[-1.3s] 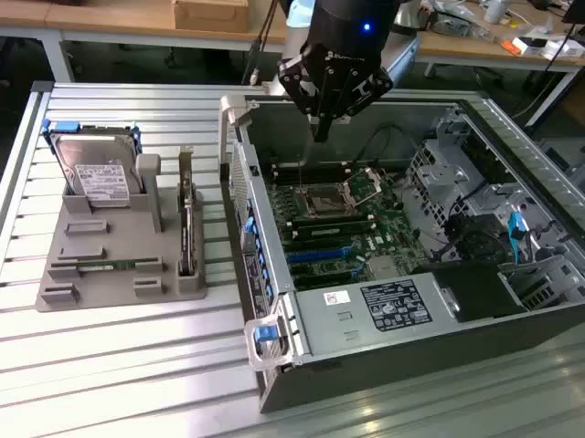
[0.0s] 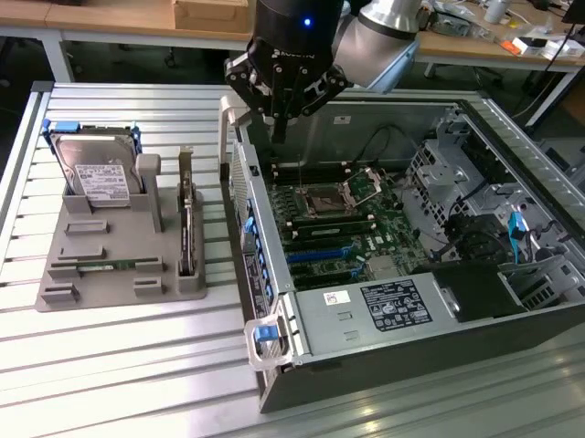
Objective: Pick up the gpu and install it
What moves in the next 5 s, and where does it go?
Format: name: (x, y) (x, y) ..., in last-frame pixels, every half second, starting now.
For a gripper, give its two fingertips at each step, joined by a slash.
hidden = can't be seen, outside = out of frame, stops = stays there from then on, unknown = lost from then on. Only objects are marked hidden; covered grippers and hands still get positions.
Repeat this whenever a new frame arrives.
gripper: (277, 139)/(277, 139) (266, 139)/(266, 139) (256, 139)/(256, 139) (246, 139)/(246, 139) (236, 140)/(236, 140) (222, 140)/(221, 140) (205, 140)/(205, 140) (192, 141)/(191, 141) (181, 141)/(180, 141) stops

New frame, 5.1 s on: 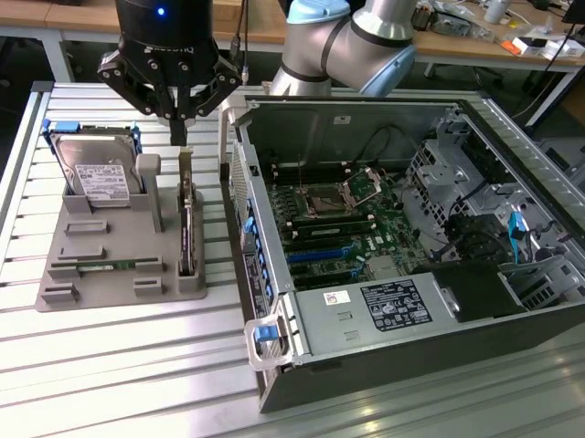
gripper: (181, 141)/(180, 141) (193, 141)/(168, 141) (192, 144)/(168, 144) (192, 149)/(167, 149) (192, 152)/(168, 152) (192, 156)/(168, 156) (192, 160)/(168, 160) (192, 163)/(168, 164) (192, 168)/(169, 168) (192, 171)/(169, 172) (192, 175)/(170, 175)

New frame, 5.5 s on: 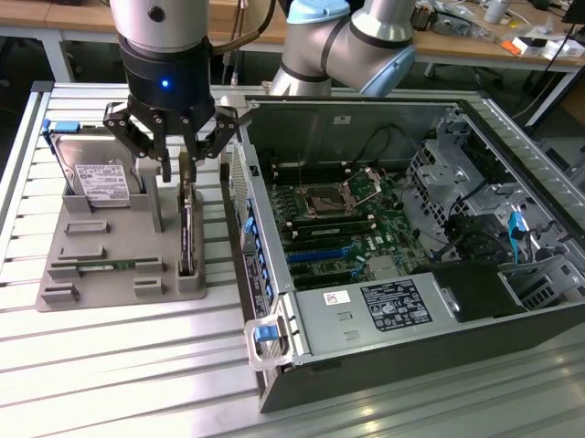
gripper: (193, 178)/(170, 179) (193, 182)/(171, 183) (193, 186)/(171, 187) (194, 190)/(172, 191) (194, 194)/(173, 194) (194, 200)/(173, 200) (195, 204)/(174, 205) (195, 208)/(174, 209) (195, 212)/(175, 213) (195, 215)/(175, 216) (196, 219)/(176, 220)

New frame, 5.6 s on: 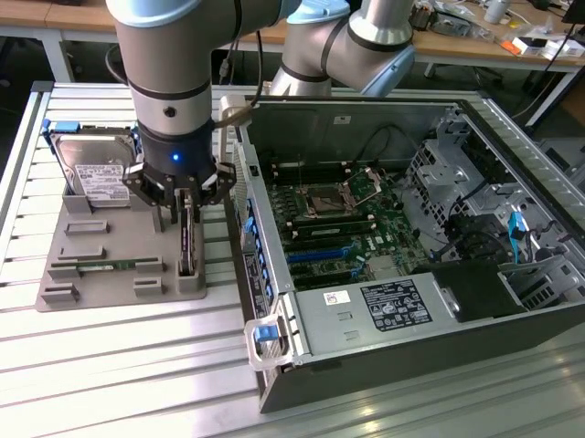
gripper: (197, 220)/(177, 221) (197, 219)/(177, 220) (193, 219)/(181, 220) (193, 219)/(181, 220) (193, 219)/(181, 220) (193, 218)/(181, 219) (193, 216)/(181, 216) (193, 215)/(180, 215) (192, 213)/(180, 214) stops

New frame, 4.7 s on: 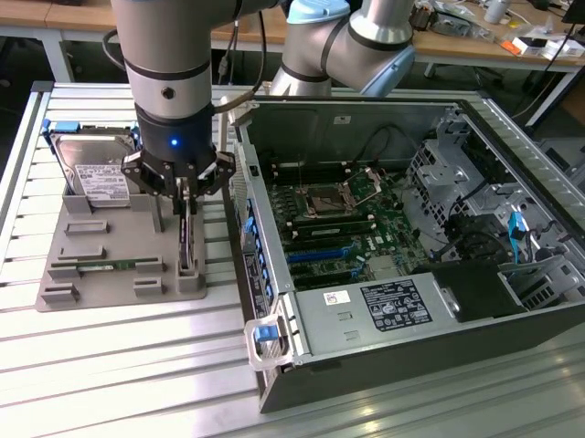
graphics card with metal bracket: (185, 210) (185, 208) (184, 206) (184, 202) (184, 199) (183, 196) (183, 193) (183, 190) (183, 186) (182, 183) (182, 180)
gripper: (192, 211)/(180, 211) (192, 209)/(180, 209) (192, 206)/(180, 207) (192, 203)/(179, 203) (192, 200)/(179, 200) (192, 197)/(179, 197) (191, 192)/(178, 193) (191, 189)/(178, 189) (191, 185)/(178, 186) (191, 182)/(177, 183) (191, 179)/(177, 180)

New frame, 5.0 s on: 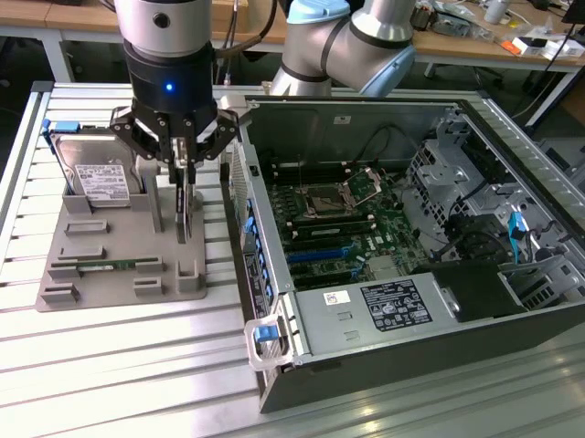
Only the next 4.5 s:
graphics card with metal bracket: (182, 180) (182, 178) (182, 176) (182, 174) (182, 172) (181, 169) (181, 167) (181, 164) stops
gripper: (191, 179)/(177, 180) (190, 177)/(177, 177) (190, 174)/(177, 174) (190, 173)/(177, 173) (190, 170)/(176, 170) (190, 168)/(176, 168) (190, 165)/(176, 165) (190, 162)/(175, 162) (190, 160)/(175, 160) (189, 157)/(175, 157)

